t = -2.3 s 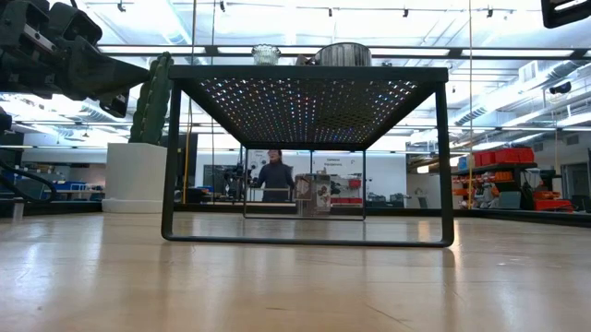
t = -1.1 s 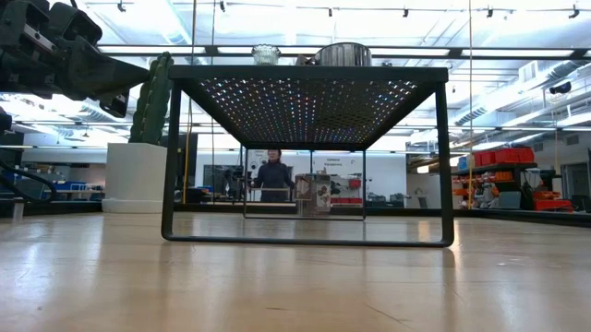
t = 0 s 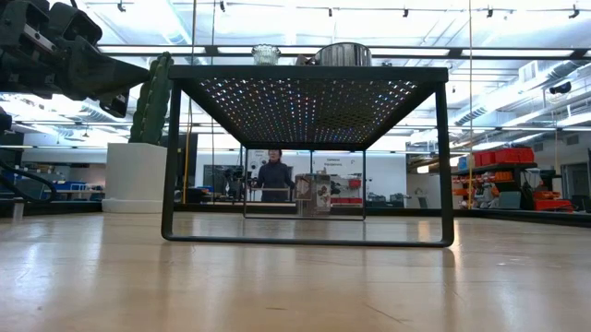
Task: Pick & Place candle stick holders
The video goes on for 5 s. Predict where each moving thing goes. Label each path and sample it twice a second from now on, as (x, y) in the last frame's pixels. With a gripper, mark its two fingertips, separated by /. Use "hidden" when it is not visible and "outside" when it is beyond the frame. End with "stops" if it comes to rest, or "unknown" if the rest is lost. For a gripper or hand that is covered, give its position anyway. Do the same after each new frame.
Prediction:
pink glass candlestick holder: hidden hidden hidden (393, 11) (343, 11) (284, 9) (266, 14) (250, 21) (245, 35) (248, 39) (253, 42)
robot's right gripper: outside outside outside outside outside outside outside outside outside/(245, 15) (238, 22)/(241, 36) (243, 30)/(245, 44)

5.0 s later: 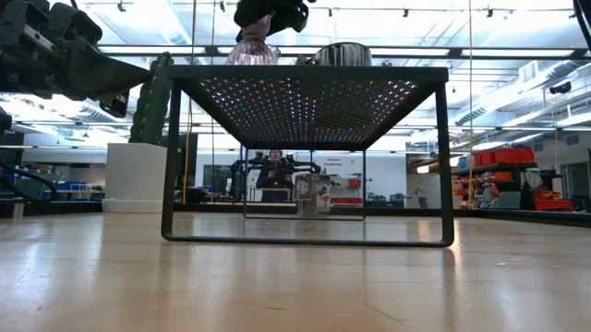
robot's right gripper: (243, 30)/(245, 44) (241, 27)/(243, 42) (240, 27)/(243, 42) (238, 24)/(241, 42) (238, 21)/(242, 43) (238, 13)/(241, 43) (238, 12)/(241, 43) outside/(245, 7) outside outside outside

